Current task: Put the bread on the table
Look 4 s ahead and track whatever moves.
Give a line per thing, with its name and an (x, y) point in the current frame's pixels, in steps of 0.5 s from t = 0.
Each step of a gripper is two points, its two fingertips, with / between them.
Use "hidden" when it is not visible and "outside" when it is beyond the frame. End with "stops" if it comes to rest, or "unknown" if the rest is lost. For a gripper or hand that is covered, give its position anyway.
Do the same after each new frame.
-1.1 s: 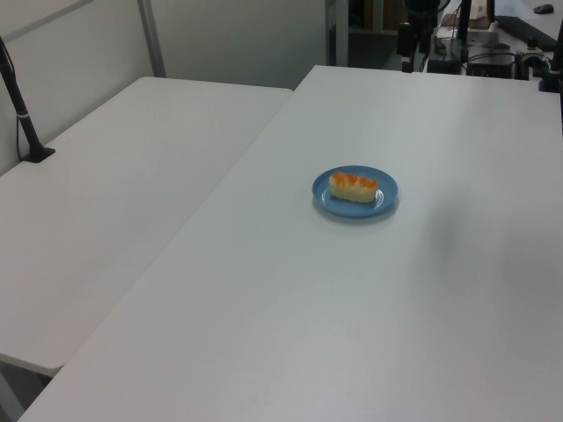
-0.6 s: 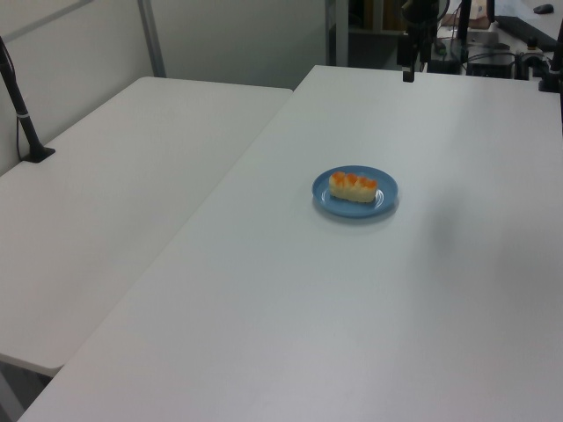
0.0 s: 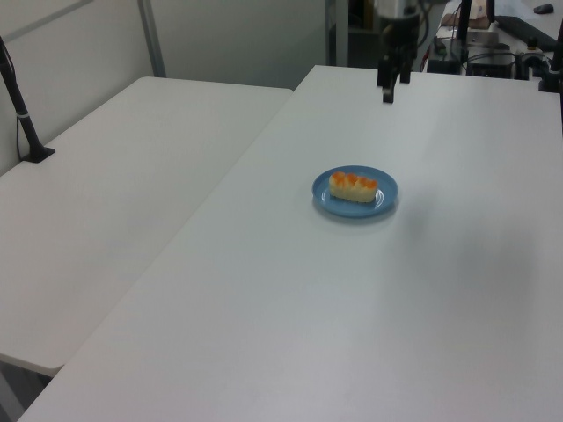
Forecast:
toy bread loaf: (354, 187) (354, 187) (354, 187) (353, 187) (351, 187) (345, 210) (338, 232) stops
gripper: (404, 84)/(389, 103) (377, 138)/(363, 158) (362, 169)/(349, 190) (358, 180)/(347, 197) (354, 184)/(349, 192) (349, 201)/(345, 211) (340, 223)/(332, 239) (343, 195)/(327, 221) (377, 111)/(363, 135)

